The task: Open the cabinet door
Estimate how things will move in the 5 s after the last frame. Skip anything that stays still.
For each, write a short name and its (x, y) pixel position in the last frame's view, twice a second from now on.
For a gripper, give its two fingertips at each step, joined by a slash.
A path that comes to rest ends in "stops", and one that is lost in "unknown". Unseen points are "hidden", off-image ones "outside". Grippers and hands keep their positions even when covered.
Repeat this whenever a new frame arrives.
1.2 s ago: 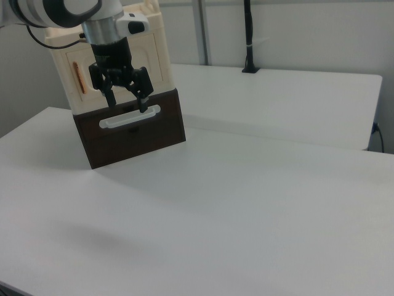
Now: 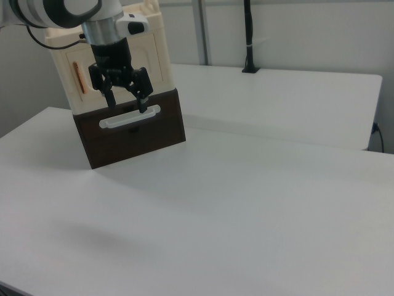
cream cabinet door with copper handle: (116, 67) (116, 67) (116, 67) (116, 67) (116, 67) (116, 67) (116, 67) (116, 67) (116, 68) (122, 71) (134, 75)
gripper: (143, 112)/(114, 107) (143, 112)/(113, 108) (144, 111)/(111, 110) (129, 101)/(96, 103) (97, 80)/(73, 80) (85, 75)/(72, 75) (86, 70)/(73, 70) (79, 71)/(74, 71) (79, 72)/(74, 72) (86, 81)/(83, 81) (120, 90)/(113, 89)

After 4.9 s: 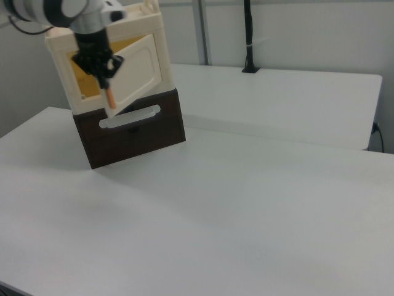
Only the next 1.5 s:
cream cabinet door with copper handle: (129, 75) (148, 75) (165, 74) (172, 72)
gripper: (105, 88)/(103, 87) (161, 97)/(143, 94) (186, 101)/(152, 94) (148, 103)/(115, 97)

